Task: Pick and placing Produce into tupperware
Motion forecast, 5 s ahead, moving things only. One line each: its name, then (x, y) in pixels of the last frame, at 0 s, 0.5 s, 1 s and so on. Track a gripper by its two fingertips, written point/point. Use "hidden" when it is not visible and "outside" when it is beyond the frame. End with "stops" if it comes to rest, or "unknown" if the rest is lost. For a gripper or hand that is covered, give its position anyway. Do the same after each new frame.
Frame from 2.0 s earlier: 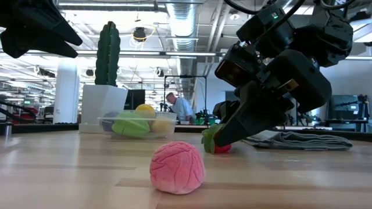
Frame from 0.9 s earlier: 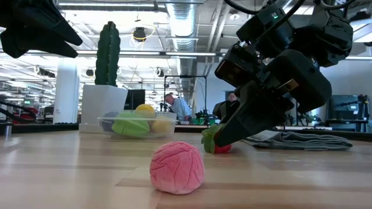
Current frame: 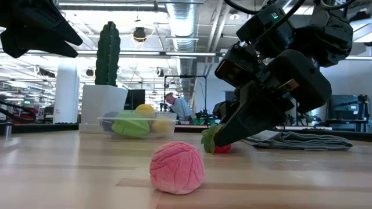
red plush strawberry with green leaves: (217, 140) (217, 140) (217, 140) (217, 140) (217, 139) (208, 129) (183, 109) (167, 91) (156, 78) (164, 85) (169, 90)
robot's left gripper: (78, 55)/(81, 45) (78, 55)/(81, 45) (78, 55)/(81, 45) (78, 55)/(81, 45) (78, 55)/(81, 45) (78, 55)/(81, 45) (77, 55)/(81, 45) (78, 54)/(80, 43) (83, 48)/(86, 38) (87, 42)/(91, 34) (87, 43)/(90, 34)
robot's right gripper: (219, 143)/(208, 148) (218, 142)/(208, 147) (217, 142)/(207, 146) (217, 142)/(207, 146) (217, 141)/(207, 146) (209, 132)/(200, 138) (177, 108)/(172, 114) (150, 80)/(152, 85) (149, 75)/(151, 80) (158, 83)/(159, 87) (164, 91)/(166, 94)

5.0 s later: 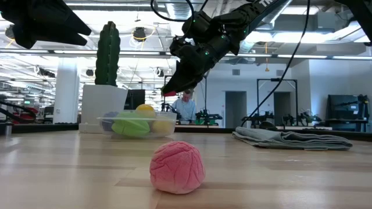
red plush strawberry with green leaves: (169, 90) (165, 86) (164, 100) hidden hidden hidden hidden hidden hidden hidden hidden
robot's left gripper: (87, 43)/(90, 34) (88, 42)/(91, 33) (89, 39)/(93, 30) (89, 39)/(93, 30) (86, 45)/(88, 37) (82, 44)/(73, 36) (102, 25)/(94, 4) (155, 72)/(146, 49) (175, 139)/(163, 134) (186, 141)/(172, 134) (189, 163)/(174, 163)
robot's right gripper: (164, 91)/(166, 94) (160, 86)/(162, 90) (160, 87)/(163, 91) (159, 86)/(161, 90) (189, 91)/(186, 104) (237, 83)/(229, 107) (210, 5)/(200, 31) outside outside stops

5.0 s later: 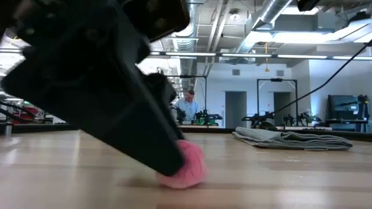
pink plush cabbage ball: (181, 164) (185, 164) (202, 146) (227, 117) (229, 73) (188, 65) (148, 70) (126, 74) (123, 81) (130, 94) (133, 99)
robot's left gripper: (189, 163)/(174, 163) (199, 164)/(189, 167) (196, 167)/(191, 168) (225, 139)/(226, 136) (239, 75)/(243, 68) (191, 67)/(192, 64) (151, 73)/(152, 72) (127, 79)/(128, 77) (124, 83)/(126, 81) (132, 97)/(135, 96) (135, 102)/(138, 101)

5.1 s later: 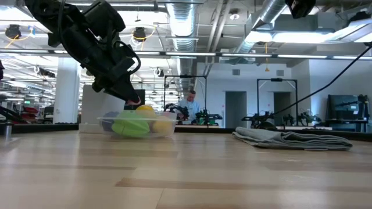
robot's left gripper: (135, 102)/(138, 102) (135, 102)/(138, 102) (139, 99)/(144, 97) (145, 90)/(151, 85) (157, 63)/(160, 54) (156, 20)/(149, 10) (111, 14)/(104, 5) (96, 15)/(88, 5) (91, 9)/outside (91, 8)/outside (88, 5)/outside
robot's right gripper: outside outside outside outside outside/(264, 5) outside (260, 13)/(257, 19) (278, 20)/(276, 26) (296, 16)/(293, 23) (295, 21)/(292, 27) (298, 18)/(294, 24)

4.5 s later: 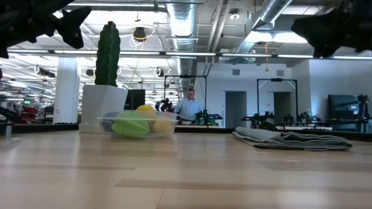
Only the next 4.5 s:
robot's left gripper: (91, 8)/outside (88, 5)/outside (91, 26)/(80, 17) (94, 44)/(84, 37) stops
robot's right gripper: (295, 21)/(292, 27) (298, 18)/(294, 24) (294, 46)/(290, 51) (292, 50)/(289, 52) stops

